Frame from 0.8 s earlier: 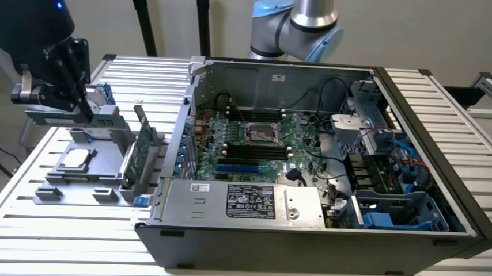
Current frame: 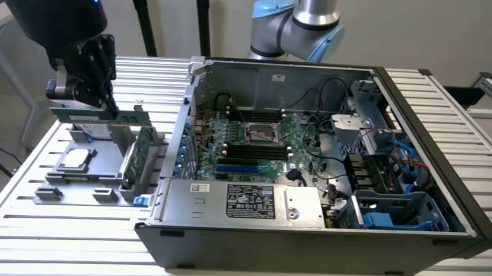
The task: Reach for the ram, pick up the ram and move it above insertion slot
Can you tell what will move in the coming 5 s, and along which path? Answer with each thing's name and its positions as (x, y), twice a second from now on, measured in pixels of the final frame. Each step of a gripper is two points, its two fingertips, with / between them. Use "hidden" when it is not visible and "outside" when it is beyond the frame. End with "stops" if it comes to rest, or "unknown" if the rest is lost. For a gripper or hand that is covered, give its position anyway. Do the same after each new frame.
green RAM module: (101, 117) (117, 116) (133, 115) (150, 115) (166, 114) (183, 113) (200, 112) (213, 108) (224, 104) (232, 99) (241, 94)
gripper: (126, 117)/(126, 118) (143, 115)/(143, 117) (160, 115)/(159, 117) (176, 115)/(176, 116) (193, 114)/(193, 116) (209, 114)/(209, 115) (224, 113)/(225, 114) (238, 110)/(238, 112) (246, 104)/(246, 106) (253, 99)/(253, 100) (259, 94)/(260, 95)

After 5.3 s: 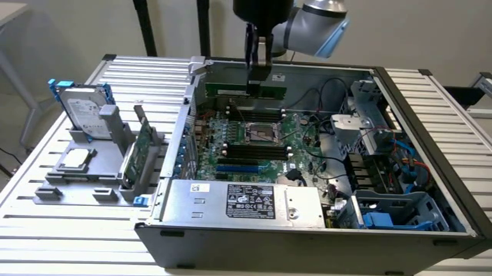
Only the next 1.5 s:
green RAM module: (246, 91) (254, 90) (257, 91) (258, 92)
gripper: (264, 91)/(264, 93) (272, 91)/(273, 92) stops

